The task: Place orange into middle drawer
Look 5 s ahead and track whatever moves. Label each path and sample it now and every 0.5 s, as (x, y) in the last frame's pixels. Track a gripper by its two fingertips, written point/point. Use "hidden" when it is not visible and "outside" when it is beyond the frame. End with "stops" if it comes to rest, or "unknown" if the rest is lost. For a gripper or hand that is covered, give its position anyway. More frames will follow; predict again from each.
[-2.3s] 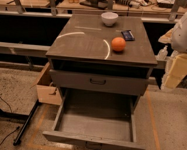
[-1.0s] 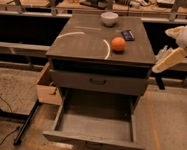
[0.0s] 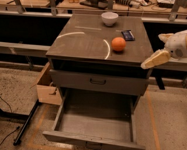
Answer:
orange fruit: (118, 44) (118, 44) (118, 44) (118, 44) (118, 44) (118, 44) (119, 44) (123, 44) (127, 54) (127, 65) (123, 72)
robot gripper with yellow fingers: (142, 66)/(159, 36) (134, 57)/(155, 32) (126, 54)/(148, 33) (119, 54)/(139, 35) (115, 53)/(132, 36) (112, 51)/(124, 38) (113, 49)/(122, 39) (118, 49)/(126, 38) (123, 60)/(129, 47) (124, 72)/(127, 57) (120, 79)/(123, 64)

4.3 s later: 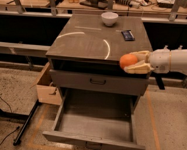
orange fruit: (129, 62) (125, 69) (120, 76) (113, 92) (100, 113) (97, 117) (94, 120) (94, 121) (98, 116) (103, 111) (105, 110)
robot gripper with yellow fingers: (125, 69)/(129, 55) (121, 77)/(124, 61) (118, 84)/(120, 68) (110, 100)/(112, 83) (97, 122)/(99, 105) (94, 125)/(97, 109) (92, 128)/(94, 113) (91, 128)/(94, 114) (95, 123)/(99, 109) (100, 117)/(104, 104) (101, 116)/(106, 103)

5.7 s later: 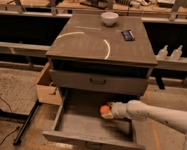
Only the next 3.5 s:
orange fruit: (105, 110) (104, 111) (101, 112) (101, 112) (101, 112) (105, 114) (107, 115) (108, 115)
robot gripper with yellow fingers: (102, 116)/(107, 104) (100, 117)/(105, 105) (98, 118)/(103, 106) (98, 118)/(103, 106) (98, 118)/(103, 107) (98, 122)/(106, 105) (105, 122)/(110, 107) (116, 120)/(115, 113)

